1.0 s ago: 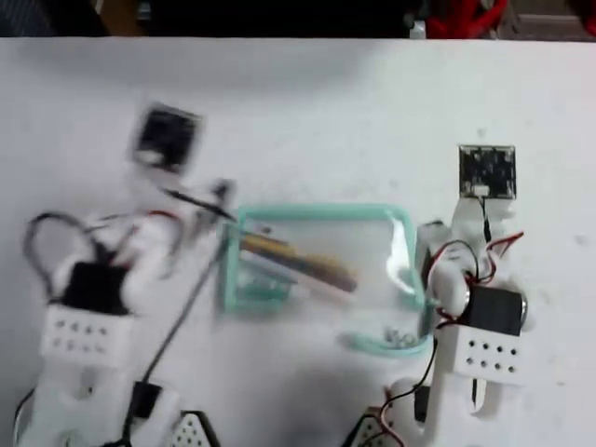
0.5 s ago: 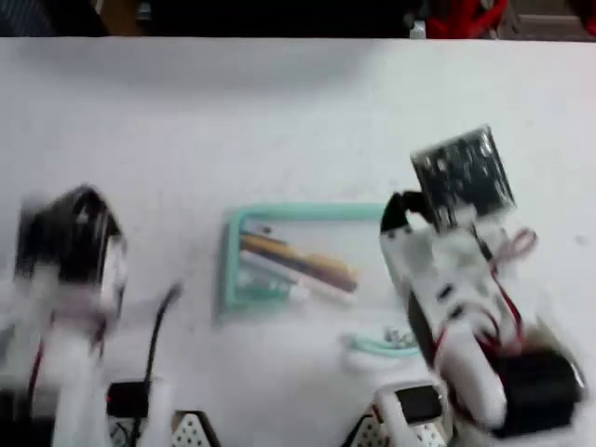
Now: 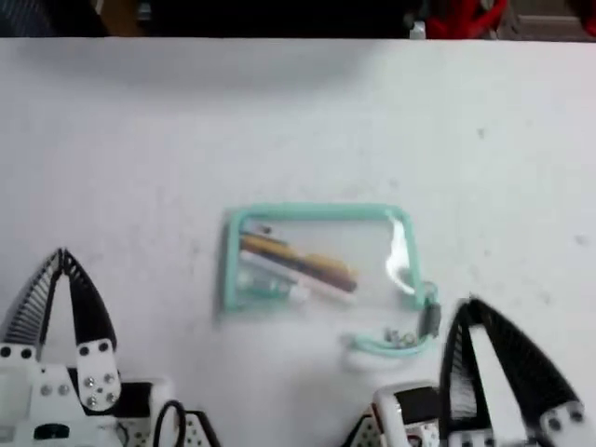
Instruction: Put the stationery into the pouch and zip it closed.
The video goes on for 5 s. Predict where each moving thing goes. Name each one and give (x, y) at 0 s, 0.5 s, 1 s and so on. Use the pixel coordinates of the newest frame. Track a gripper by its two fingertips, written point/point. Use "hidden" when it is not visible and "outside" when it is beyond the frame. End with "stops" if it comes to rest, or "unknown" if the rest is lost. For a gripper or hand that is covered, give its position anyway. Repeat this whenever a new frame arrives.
left gripper: (64, 249)/(61, 249) (115, 277)/(110, 276) (165, 305)/(160, 304) (178, 315)/(173, 313) stops
right gripper: (468, 299)/(475, 297) (429, 287)/(436, 285) (391, 275)/(397, 273) (383, 297)/(390, 294) (381, 312)/(388, 310) stops

